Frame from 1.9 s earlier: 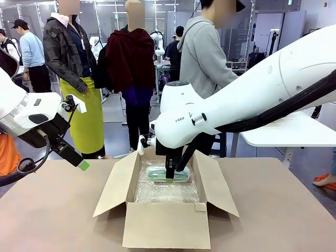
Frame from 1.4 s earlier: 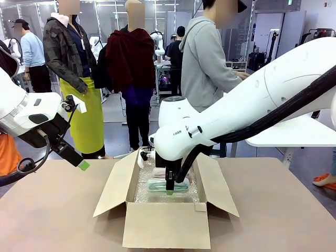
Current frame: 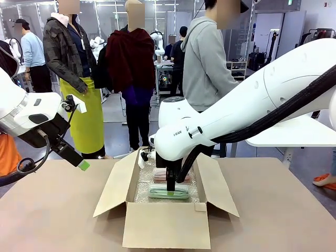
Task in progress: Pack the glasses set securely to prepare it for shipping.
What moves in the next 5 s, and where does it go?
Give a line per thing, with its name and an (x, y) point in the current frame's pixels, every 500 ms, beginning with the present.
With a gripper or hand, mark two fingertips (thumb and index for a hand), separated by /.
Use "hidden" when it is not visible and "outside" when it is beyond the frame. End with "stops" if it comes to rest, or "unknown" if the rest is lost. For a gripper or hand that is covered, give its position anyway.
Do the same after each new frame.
robot's left gripper: (85, 169)/(72, 156) (85, 169)/(72, 156) (85, 169)/(72, 156) (85, 167)/(71, 155) (86, 163)/(70, 158) (84, 170)/(70, 173) (90, 171)/(80, 179) (93, 172)/(82, 180) (93, 173)/(82, 182) (96, 171)/(87, 183) (103, 177)/(96, 192)
robot's right gripper: (171, 179)/(170, 195) (171, 179)/(170, 195) (171, 179)/(170, 195) (169, 172)/(168, 188) (178, 154)/(174, 172) (216, 146)/(208, 163) (264, 148)/(248, 164) (275, 145)/(257, 157) stops

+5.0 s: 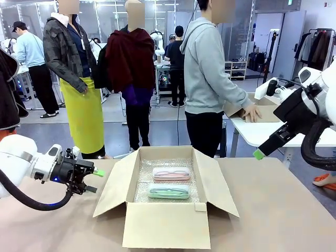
green glasses case: (169, 192) (169, 192) (169, 191) (169, 191) (169, 191) (169, 191) (165, 191) (148, 192) (127, 193) (97, 192) (80, 193)
pink glasses case: (172, 174) (172, 174) (172, 174) (172, 174) (172, 174) (172, 174) (169, 174) (153, 175) (134, 175) (106, 174) (91, 175)
cardboard box lined with bubble wrap: (166, 193) (166, 193) (166, 193) (166, 193) (166, 193) (166, 193) (162, 193) (142, 194) (119, 194) (87, 194) (71, 194)
cardboard box lined with bubble wrap: (254, 108) (254, 108) (254, 108) (254, 108) (254, 108) (254, 108) (254, 108) (254, 108) (254, 108) (252, 108) (246, 107)
hand on the left: (258, 109)/(262, 118) (257, 109)/(262, 118) (257, 109)/(261, 118) (257, 109)/(261, 118) (257, 109)/(261, 118) (256, 109)/(260, 118) (256, 109)/(260, 118) (255, 108)/(259, 118) (255, 108)/(259, 118) (254, 107)/(258, 117) (246, 106)/(251, 116)
robot's left gripper: (103, 177)/(96, 192) (108, 178)/(103, 194) (111, 182)/(106, 196) (108, 182)/(107, 188) (104, 181)/(104, 183) (103, 180)/(103, 180) (103, 180)/(103, 180) (92, 180)/(92, 180) (54, 176)/(54, 177) (20, 182)/(20, 183) outside

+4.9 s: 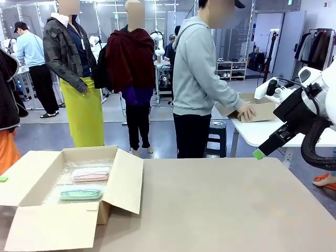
cardboard box lined with bubble wrap: (249, 107) (234, 109) (211, 102) (198, 120) (184, 141) (174, 162) (166, 184) (163, 190) stops
hand on the left: (251, 106)/(256, 115) (225, 108)/(232, 119) (193, 99)/(202, 109) (147, 115)/(139, 132) (158, 113)/(154, 123) (154, 123)/(147, 127) (145, 141)/(137, 146) (142, 146)/(135, 150) (141, 146)/(135, 151) (153, 146)/(148, 151) (162, 145)/(157, 151)
hand on the right: outside (232, 99)/(234, 96) (226, 85)/(232, 92) (222, 101)/(229, 105) (206, 118)/(215, 122) (196, 130)/(205, 132) (192, 146)/(198, 147) (193, 150)/(198, 151) (197, 151)/(201, 153) (206, 142)/(210, 144) (213, 135)/(216, 137)
robot's left gripper: (3, 183)/(3, 183) outside outside outside outside outside (14, 119)/(12, 114) (20, 146)/(20, 134) stops

